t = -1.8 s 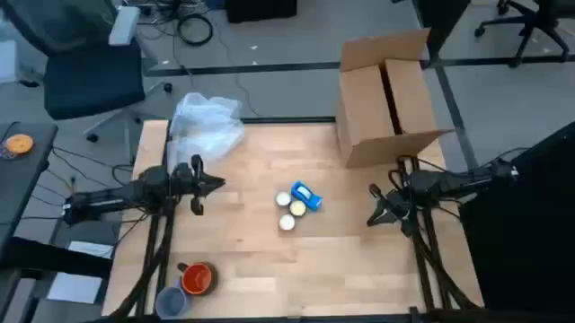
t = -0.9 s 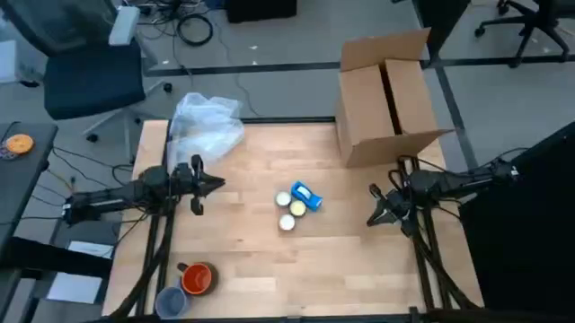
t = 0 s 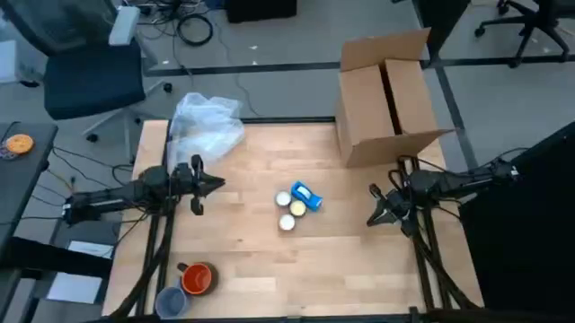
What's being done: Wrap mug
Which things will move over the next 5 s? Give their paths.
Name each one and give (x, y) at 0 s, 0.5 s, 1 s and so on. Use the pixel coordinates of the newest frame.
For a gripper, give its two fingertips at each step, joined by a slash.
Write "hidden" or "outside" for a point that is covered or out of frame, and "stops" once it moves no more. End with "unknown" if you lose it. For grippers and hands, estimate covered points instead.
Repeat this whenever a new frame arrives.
left gripper: (225, 180)/(225, 183) (225, 180)/(225, 183) (225, 180)/(225, 183) (225, 180)/(225, 183) (225, 180)/(225, 183) (224, 179)/(224, 181) (223, 175)/(223, 179) (216, 175)/(216, 179) (206, 169)/(206, 172) (208, 163)/(208, 166) (215, 165)/(215, 167)

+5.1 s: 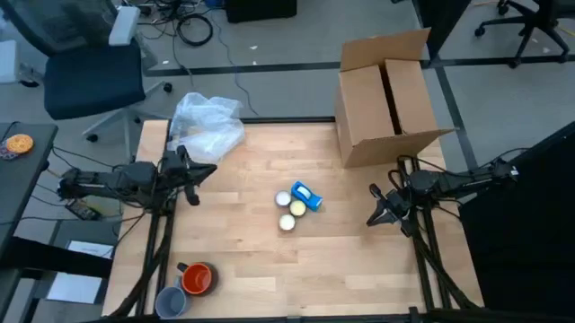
large clear bubble wrap sheet: (206, 130) (206, 130) (206, 130) (206, 130) (206, 129) (206, 127) (213, 131) (245, 154) (241, 181) (172, 188) (218, 205)
crumpled bubble wrap: (207, 126) (207, 126) (207, 126) (207, 126) (207, 126) (207, 124) (212, 129) (236, 154) (247, 181) (249, 186) (249, 186)
left gripper: (217, 165)/(217, 168) (210, 160)/(211, 162) (209, 157)/(216, 163) (209, 153)/(221, 161) (204, 145)/(220, 153) (207, 142)/(215, 146) (222, 150)/(224, 152) (259, 179)/(260, 182) (229, 184)/(229, 187) (162, 146)/(163, 151) (226, 197)/(225, 201)

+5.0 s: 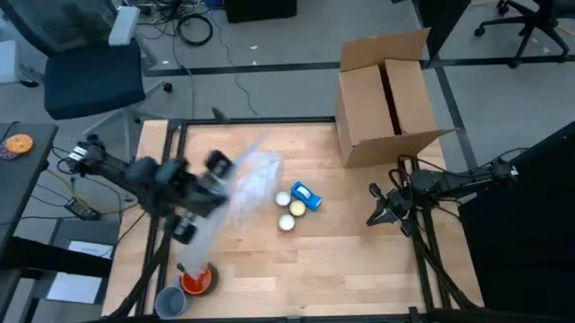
large clear bubble wrap sheet: (218, 205) (293, 214) (287, 205) (307, 209) (314, 214) (297, 219) (291, 224) stops
left gripper: (226, 197)/(225, 201) (284, 230)/(282, 234) (237, 163)/(236, 168) (268, 141)/(268, 144) (276, 132)/(276, 135) (236, 146)/(238, 153) (219, 175)/(220, 183) (213, 201)/(213, 211) (208, 236)/(204, 245) (222, 241)/(218, 249) (247, 220)/(248, 230)

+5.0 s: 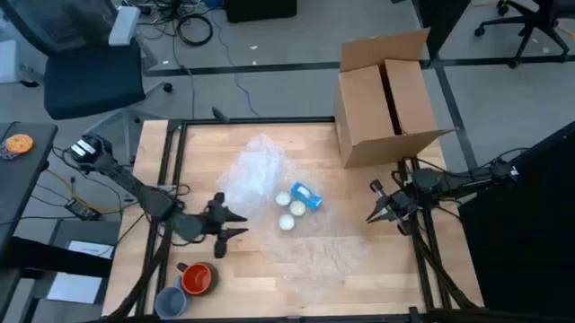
large clear bubble wrap sheet: (291, 224) (292, 225) (296, 237) (303, 253) (304, 254) (304, 254) (304, 254) (306, 254) stops
left gripper: (247, 220)/(248, 230) (254, 229)/(256, 238) (257, 243)/(259, 248) (256, 252)/(256, 255) (256, 246)/(257, 250) (254, 240)/(254, 243) (258, 236)/(258, 240) (256, 238)/(257, 241) (255, 239)/(256, 243) (252, 238)/(255, 244) (241, 252)/(241, 265)
right gripper: (366, 220)/(367, 223) (375, 211)/(377, 214) (380, 210)/(383, 213) (373, 222)/(376, 225) (333, 242)/(335, 245) (303, 227)/(304, 231) (316, 227)/(317, 231) (312, 224)/(314, 227) (309, 221)/(311, 224) (303, 225)/(305, 228) (302, 231)/(303, 234)

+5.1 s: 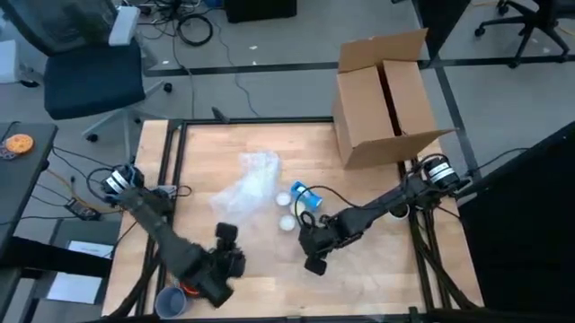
black mug with red interior: (199, 278) (199, 278) (199, 278) (199, 278) (199, 278) (199, 278) (202, 277) (210, 274) stops
light blue mug: (172, 301) hidden (172, 301) (172, 301) (172, 301) (173, 299) (175, 294) (180, 282) (184, 268) (184, 260) (183, 258)
left gripper: (239, 256)/(238, 270) (205, 265)/(203, 282) (200, 255)/(199, 273) (194, 258)/(192, 276) (181, 269)/(178, 285) (184, 273)/(182, 287) (190, 272)/(186, 283) (196, 263)/(192, 271) (195, 250)/(192, 257) (193, 238)/(190, 250) (196, 238)/(193, 253)

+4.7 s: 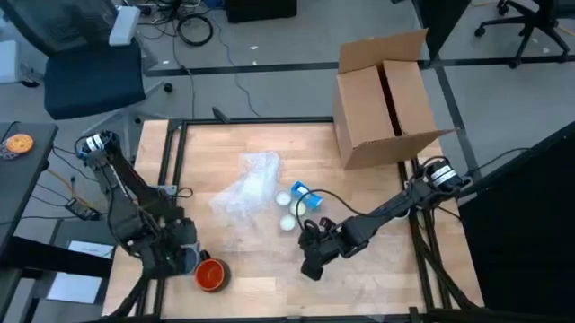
black mug with red interior: (212, 274) (213, 273) (214, 272) (215, 271) (217, 271) (225, 271) (252, 270) (283, 263) (303, 248) (307, 237) (308, 233)
left gripper: (191, 233)/(189, 249) (199, 241)/(196, 256) (207, 249)/(203, 263) (217, 255)/(212, 267) (229, 254)/(224, 264) (235, 256)/(231, 263) (253, 254)/(251, 262) (280, 247)/(279, 255) (299, 234)/(299, 241) (304, 224)/(304, 231) (306, 219)/(307, 229)
right gripper: (301, 238)/(303, 240) (301, 238)/(303, 240) (301, 238)/(303, 240) (301, 238)/(303, 240) (301, 238)/(303, 240) (300, 238)/(302, 241) (297, 238)/(299, 241) (312, 237)/(312, 240) (324, 233)/(323, 236) (320, 231)/(318, 234) (317, 232)/(315, 236)

